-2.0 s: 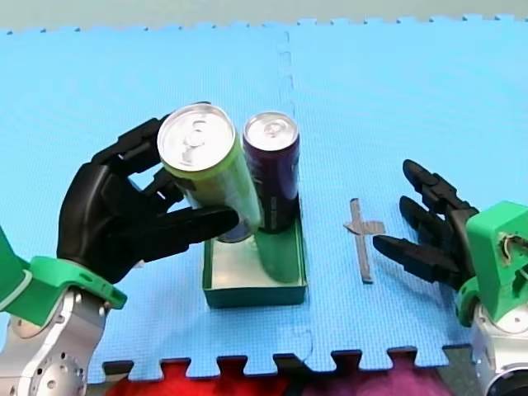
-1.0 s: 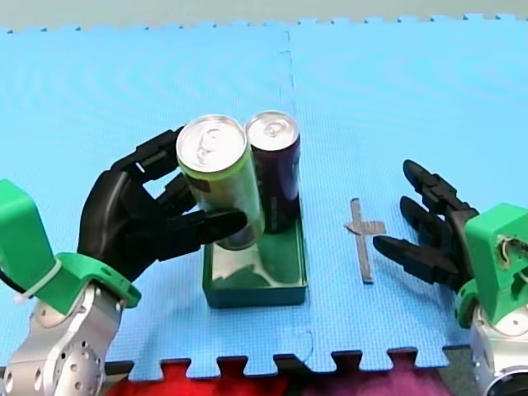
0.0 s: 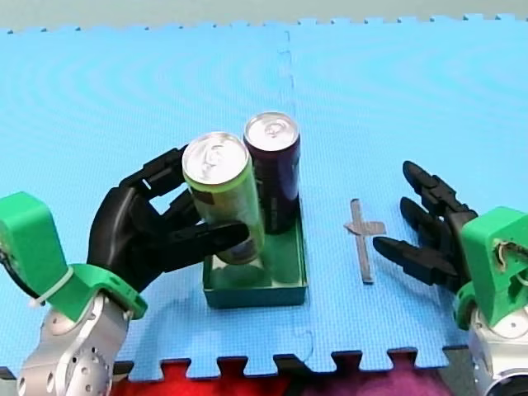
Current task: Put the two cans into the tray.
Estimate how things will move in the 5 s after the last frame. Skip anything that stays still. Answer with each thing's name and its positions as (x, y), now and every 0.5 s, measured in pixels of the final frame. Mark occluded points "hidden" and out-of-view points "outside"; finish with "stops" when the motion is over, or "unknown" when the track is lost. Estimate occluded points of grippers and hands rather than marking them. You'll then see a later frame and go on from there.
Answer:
green can: (225, 197) (226, 204) (229, 209) (236, 215) (246, 222) (249, 224) (247, 228) (241, 231) (237, 234) (231, 235) (224, 232)
robot's left hand: (240, 181) (240, 188) (244, 195) (255, 199) (262, 207) (265, 210) (262, 213) (250, 219) (247, 220) (238, 220) (228, 221)

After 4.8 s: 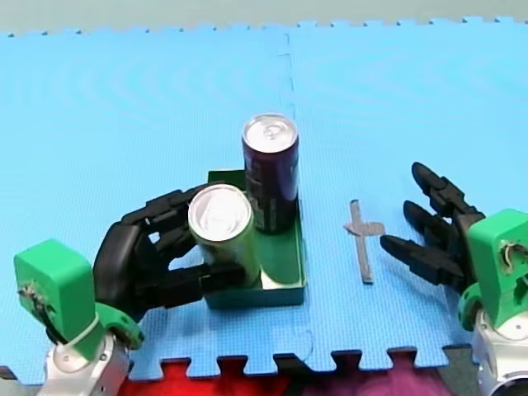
green can: (225, 235) (222, 229) (222, 229) (226, 246) (216, 249) (211, 247) (211, 240) (214, 219) (207, 217) (196, 221) (183, 215)
robot's left hand: (231, 223) (225, 219) (226, 219) (232, 236) (220, 241) (211, 237) (206, 229) (212, 197) (206, 203) (190, 208) (179, 202)
robot's right hand: (393, 218) (393, 218) (392, 220) (392, 220) (391, 220) (388, 222) (387, 224) (387, 225) (385, 224) stops

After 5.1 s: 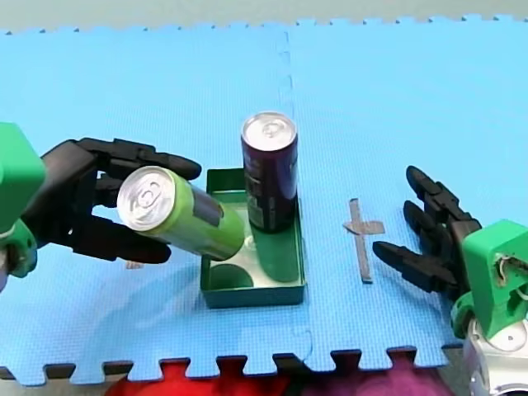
green can: (180, 213) (182, 212) (183, 205) (181, 205) (188, 202) (213, 180) (221, 177) (225, 181) (222, 183) (227, 192) (240, 202)
robot's left hand: (180, 201) (182, 200) (184, 195) (185, 193) (190, 193) (216, 168) (223, 165) (227, 170) (221, 172) (222, 177) (243, 190)
robot's right hand: (383, 227) (382, 228) (381, 228) (381, 228) (380, 228) (379, 228) (377, 228) (377, 228) (376, 228) stops

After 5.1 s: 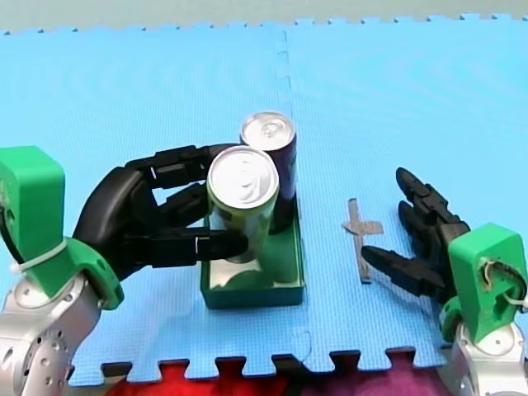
green can: (242, 203) (241, 206) (241, 209) (235, 216) (231, 215) (231, 218) (233, 225) (232, 227) (227, 230) stops
robot's left hand: (244, 191) (246, 192) (241, 196) (234, 204) (231, 202) (232, 203) (233, 212) (231, 213) (227, 218) stops
robot's right hand: (372, 229) (370, 230) (371, 231) (370, 233) (369, 233) (366, 234) stops

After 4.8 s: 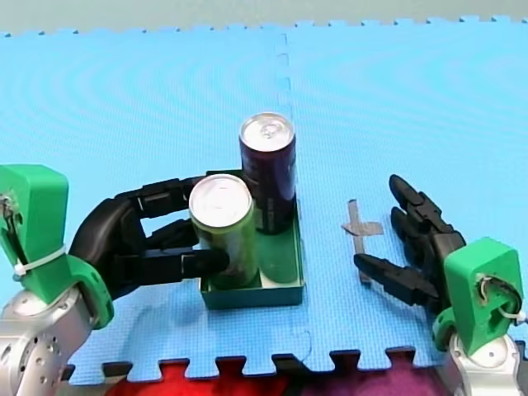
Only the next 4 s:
green can: (224, 231) (231, 235) stops
robot's left hand: (223, 217) (219, 213) (212, 224) (211, 224) (164, 228) (116, 219) (106, 230) (128, 252) (132, 258)
robot's right hand: (364, 237) (365, 237) (365, 236) (365, 236) (365, 235) (366, 235) (348, 241) (336, 247) (339, 245)

